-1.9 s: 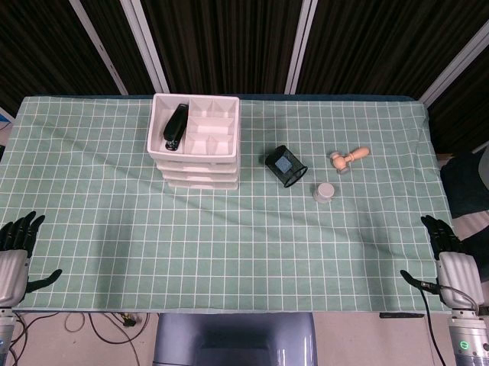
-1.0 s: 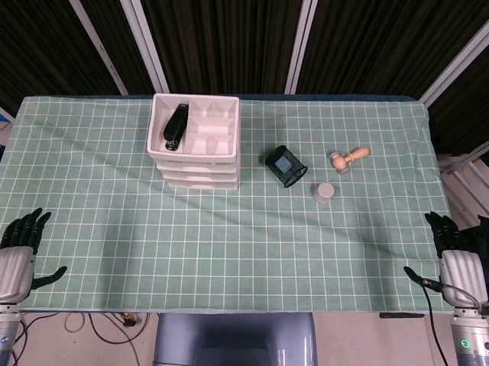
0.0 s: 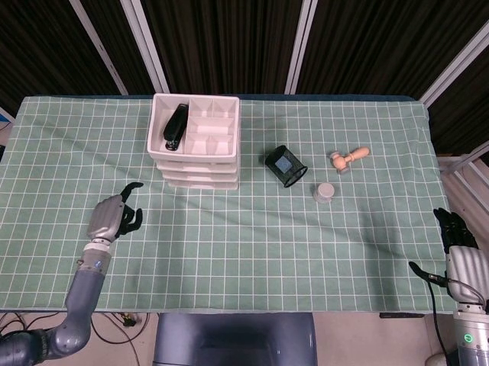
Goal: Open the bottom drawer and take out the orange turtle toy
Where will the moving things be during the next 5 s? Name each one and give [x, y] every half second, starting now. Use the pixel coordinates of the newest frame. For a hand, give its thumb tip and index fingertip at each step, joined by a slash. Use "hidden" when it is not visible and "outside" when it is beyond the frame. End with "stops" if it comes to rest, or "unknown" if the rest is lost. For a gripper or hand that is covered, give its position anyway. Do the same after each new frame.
white plastic drawer cabinet: [196, 141] [196, 141] [196, 141] [196, 141] [196, 141] [197, 139] [202, 142] [205, 149] [206, 155] stops
clear plastic drawer: [203, 169] [203, 169] [203, 169] [203, 169] [203, 169] [204, 167] [209, 171] [211, 178] [212, 185] stops
black stapler: [176, 127] [176, 127] [176, 127] [176, 127] [176, 127] [178, 125] [182, 129] [186, 135] [188, 141] [189, 145] [189, 145]
left robot hand: [140, 209]/[143, 185] [183, 204]/[185, 185] [202, 202]/[203, 186] [210, 202]/[210, 187] [212, 200]/[211, 186] [216, 198]/[215, 185] [219, 201]/[220, 189] [219, 209]/[222, 197] [217, 218]/[221, 206] [214, 225]/[218, 211] [214, 218]/[220, 201]

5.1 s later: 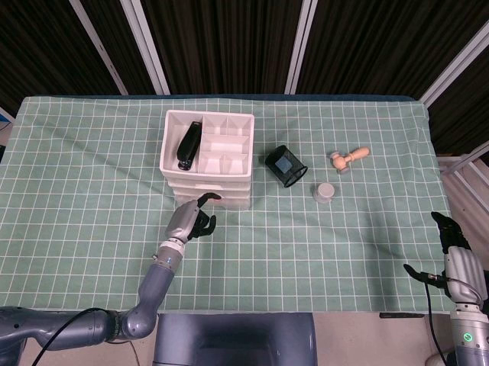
clear plastic drawer: [213, 188] [213, 188] [213, 190] [210, 198] [206, 213] [204, 220] stops
orange turtle toy: hidden hidden hidden [207, 203] [204, 214] [202, 223] stops
left robot hand: [214, 216]/[221, 198] [210, 217]/[217, 200] [206, 219]/[212, 202] [200, 225]/[206, 211] [193, 236]/[200, 227] [189, 244]/[197, 236] [197, 247]/[199, 223] [194, 232]/[195, 212] [195, 227]/[198, 212] [198, 227]/[200, 215] [198, 222]/[201, 214]

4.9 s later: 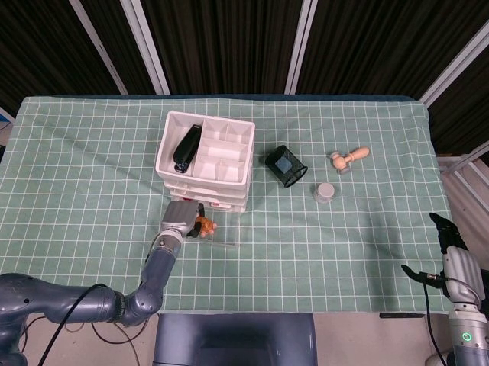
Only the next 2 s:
orange turtle toy: [202, 226] [196, 216] [154, 227] [132, 246] [136, 252]
left robot hand: [199, 224]/[202, 216] [191, 215]/[195, 207] [148, 226]/[152, 219] [125, 246]/[128, 235] [126, 253]/[127, 227]

